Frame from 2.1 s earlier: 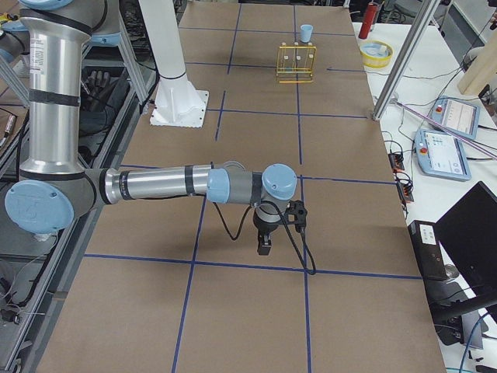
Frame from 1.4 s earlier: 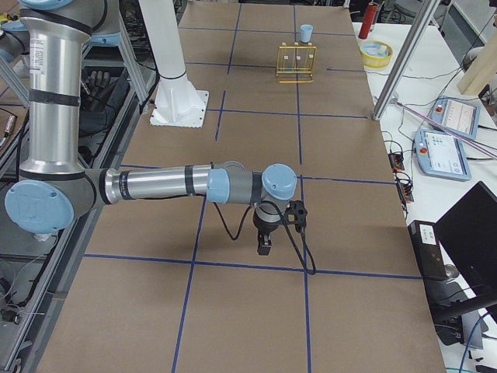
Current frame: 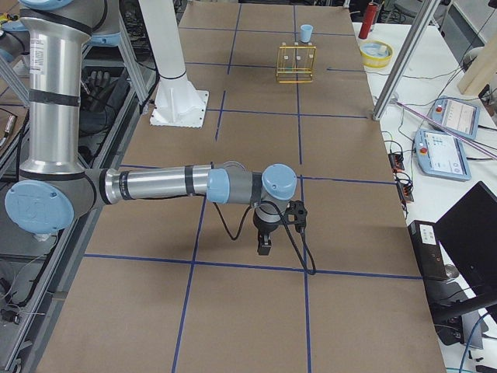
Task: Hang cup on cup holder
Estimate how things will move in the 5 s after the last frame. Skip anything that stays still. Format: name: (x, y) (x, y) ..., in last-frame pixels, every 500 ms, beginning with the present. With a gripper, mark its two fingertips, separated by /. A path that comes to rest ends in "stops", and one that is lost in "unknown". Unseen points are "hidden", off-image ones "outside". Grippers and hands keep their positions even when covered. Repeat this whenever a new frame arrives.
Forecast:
robot's left gripper: outside (291, 1)/(296, 10) (291, 10)/(300, 17) (292, 17)/(301, 22) (291, 22)/(300, 27) (291, 26)/(300, 31) (292, 30)/(301, 35) (289, 38)/(297, 45) (290, 35)/(298, 41) (291, 33)/(299, 39) (292, 32)/(301, 38)

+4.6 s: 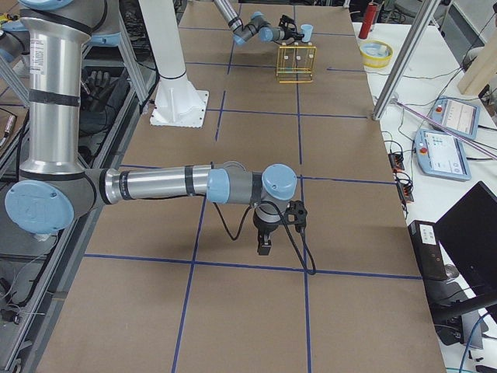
light blue cup: (306, 33) (306, 33) (306, 33) (306, 32) (306, 32) (306, 31) (307, 29) (308, 27) (316, 15) (316, 7) (315, 3)
robot's left gripper: (291, 32)/(300, 38) (293, 33)/(302, 38) (294, 34)/(303, 40) (294, 33)/(303, 39) (297, 31)/(306, 38) (297, 31)/(306, 38) (298, 30)/(306, 36) (301, 28)/(308, 33) (310, 17)/(316, 23) (314, 7)/(320, 10) (310, 3)/(316, 3)

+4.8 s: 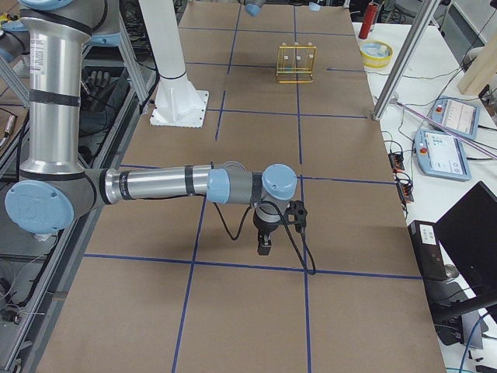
light blue cup: (315, 3) hidden hidden hidden hidden hidden (286, 4) (283, 12) (281, 20) (279, 28) (279, 30)
robot's left gripper: (311, 4)/(317, 6) (311, 2)/outside outside outside outside outside (280, 7)/outside (280, 12)/(285, 6) (278, 26)/(282, 21) (276, 36)/(280, 30) (276, 38)/(279, 32)

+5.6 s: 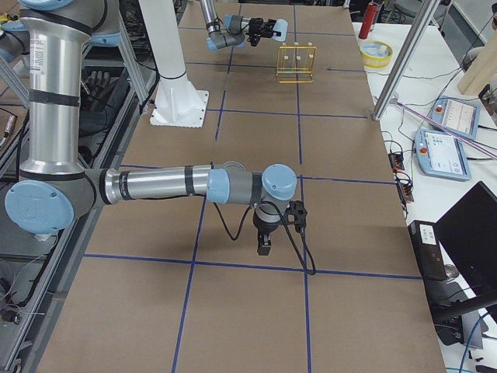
light blue cup: (280, 30) (283, 32) (284, 33) (285, 34) (285, 36) (286, 38) (285, 43) (285, 48) stops
robot's left gripper: (278, 37)/(282, 31) (281, 38)/(284, 31) (283, 39)/(286, 33) (284, 42)/(287, 35) (284, 44)/(287, 37) (284, 44)/(287, 37) (283, 45)/(287, 36) (283, 43)/(287, 34) (285, 35)/(290, 25) (285, 23)/(292, 9) (290, 15)/outside

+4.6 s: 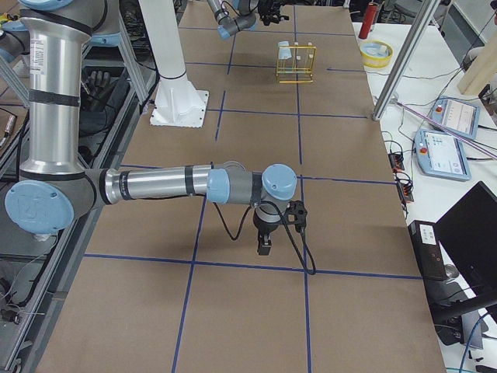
robot's left gripper: (287, 20)/(293, 5) (291, 14)/outside (295, 9)/outside outside outside outside outside outside outside outside outside

